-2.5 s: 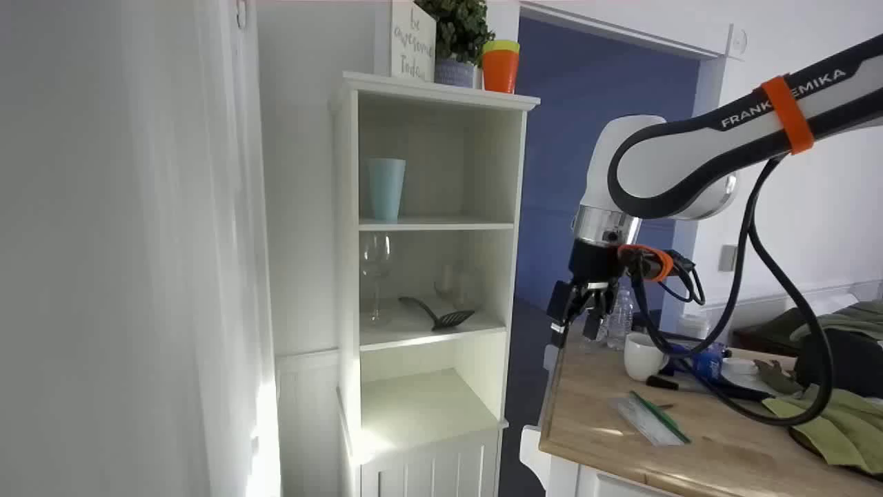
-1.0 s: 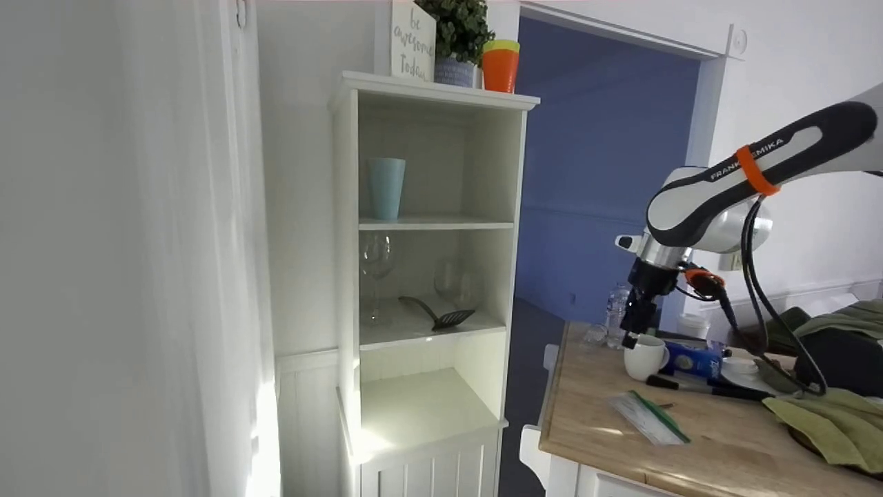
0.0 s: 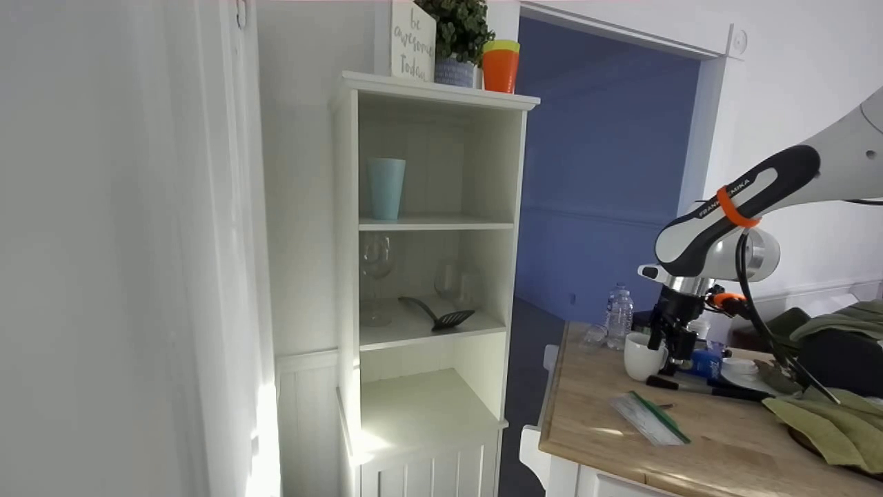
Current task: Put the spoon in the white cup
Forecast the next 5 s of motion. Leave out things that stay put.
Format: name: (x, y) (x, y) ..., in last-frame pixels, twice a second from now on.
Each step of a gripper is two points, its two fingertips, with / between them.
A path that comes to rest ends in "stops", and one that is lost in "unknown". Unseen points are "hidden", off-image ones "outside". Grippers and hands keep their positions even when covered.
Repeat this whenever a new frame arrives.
metal spoon: (653, 407) (653, 407) (653, 407) (653, 407) (653, 407) (653, 407) (653, 407) (652, 407) (651, 407) (661, 388) (670, 369)
gripper: (654, 350)/(669, 370) (653, 353)/(668, 374) (649, 370)/(666, 389) (642, 374)/(658, 393) (639, 378)/(658, 397) (645, 387)/(666, 403) (647, 394)/(665, 408) (648, 399)/(664, 411) (653, 404)/(664, 412) (659, 403)/(660, 404) (674, 367)/(674, 367)

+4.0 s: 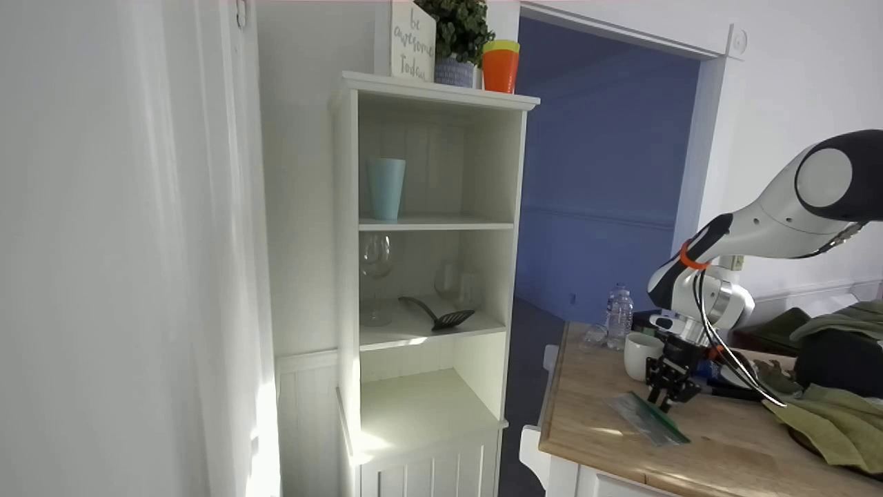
metal spoon: (651, 407) (661, 388) (670, 369) (675, 350) (671, 333) (667, 316) (665, 327) (658, 338) (652, 346) stops
clear zip bag with green seal: (650, 418) (658, 421) (666, 424) stops
gripper: (653, 404)/(664, 412) (659, 403)/(660, 404) (674, 367)/(674, 367) (683, 348)/(683, 348) (670, 325)/(670, 325) (672, 312)/(672, 312) (671, 324)/(671, 325) (666, 334)/(667, 335) (661, 342)/(662, 343) (658, 342)/(659, 344) (652, 328)/(659, 343)

